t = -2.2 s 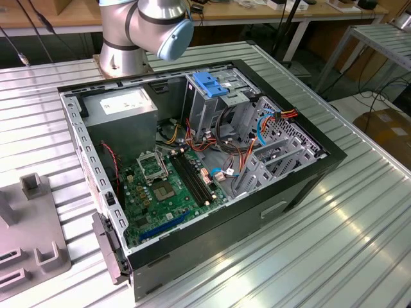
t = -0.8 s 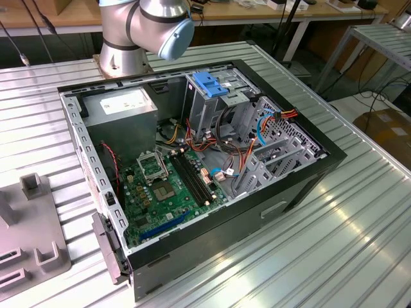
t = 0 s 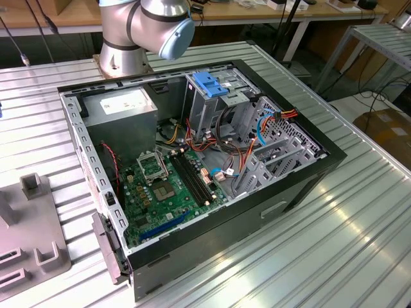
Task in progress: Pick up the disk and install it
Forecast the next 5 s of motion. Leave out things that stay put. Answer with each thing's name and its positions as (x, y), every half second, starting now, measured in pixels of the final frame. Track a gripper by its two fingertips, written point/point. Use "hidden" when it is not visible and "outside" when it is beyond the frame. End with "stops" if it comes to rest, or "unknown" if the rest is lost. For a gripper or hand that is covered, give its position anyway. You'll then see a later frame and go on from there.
hard disk in blue caddy: (1, 110) (4, 102) (7, 94) (9, 84) (12, 75) (14, 67) (17, 62) (21, 59) (25, 57) (30, 56) (35, 54)

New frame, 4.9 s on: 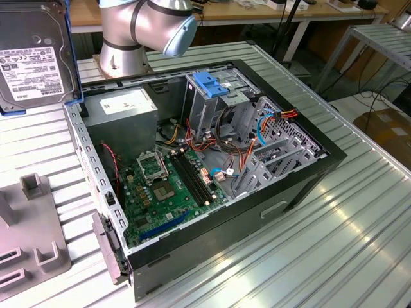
hard disk in blue caddy: (33, 55) (39, 54) (43, 55) (46, 56) (49, 57) (51, 58) (53, 59) (55, 59) (57, 60) (60, 61) (63, 62)
gripper: outside outside/(1, 42) (3, 31)/(7, 43) (7, 32)/(10, 44) (10, 33)/(13, 46) (12, 34)/(15, 47) (15, 35)/(18, 48) (17, 36)/(21, 48) (20, 36)/(24, 49) (23, 38)/(27, 50) (26, 38)/(31, 51)

